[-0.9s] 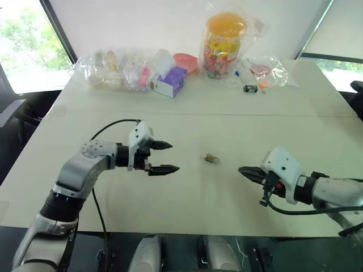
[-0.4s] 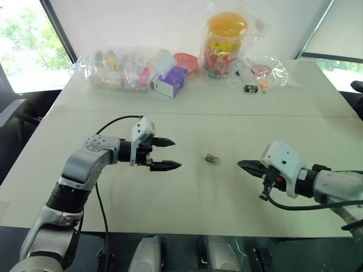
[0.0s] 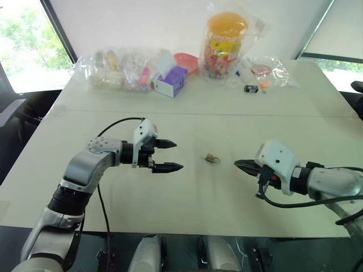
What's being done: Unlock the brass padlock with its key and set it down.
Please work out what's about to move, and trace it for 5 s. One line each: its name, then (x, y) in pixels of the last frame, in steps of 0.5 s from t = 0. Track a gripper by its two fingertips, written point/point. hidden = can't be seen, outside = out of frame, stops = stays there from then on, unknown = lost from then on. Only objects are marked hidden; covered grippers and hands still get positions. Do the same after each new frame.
brass padlock: (212, 159) (212, 159) (212, 159) (210, 159) (206, 150) (205, 150) (208, 146) (210, 142) (207, 145) (207, 145) (204, 146)
small metal key: (204, 157) (204, 157) (204, 157) (201, 156) (195, 148) (194, 148) (196, 144) (199, 141) (195, 144) (195, 145) (192, 146)
left gripper: (177, 145)/(184, 167) (176, 148)/(183, 169) (175, 148)/(182, 169) (177, 147)/(185, 167) (188, 138)/(195, 154) (194, 147)/(196, 149) (197, 143)/(199, 145) (200, 138)/(201, 141) (199, 141)/(202, 144) (201, 143)/(206, 145) (200, 145)/(204, 147)
right gripper: (235, 162)/(234, 164) (223, 146)/(212, 167) (212, 148)/(203, 168) (206, 154)/(204, 162) (200, 154)/(200, 143) (200, 153)/(200, 143) (201, 150)/(202, 140) (203, 146)/(204, 136) (201, 149)/(200, 138) (200, 150)/(199, 139) (200, 158)/(200, 134)

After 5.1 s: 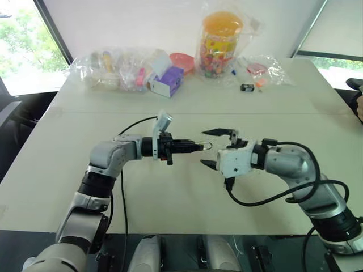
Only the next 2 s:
brass padlock: (203, 146) (199, 146) (199, 149) (203, 152) (204, 154)
small metal key: (191, 146) (187, 146) (188, 148) (193, 151) (195, 155)
left gripper: (200, 145)/(204, 147) (195, 145)/(199, 147) (195, 146)/(199, 149) (200, 149)/(204, 152) (194, 148)/(201, 157)
right gripper: (200, 160)/(201, 133) (207, 136)/(205, 140) (203, 144)/(202, 146) (215, 157)/(214, 159) (225, 166)/(224, 168)

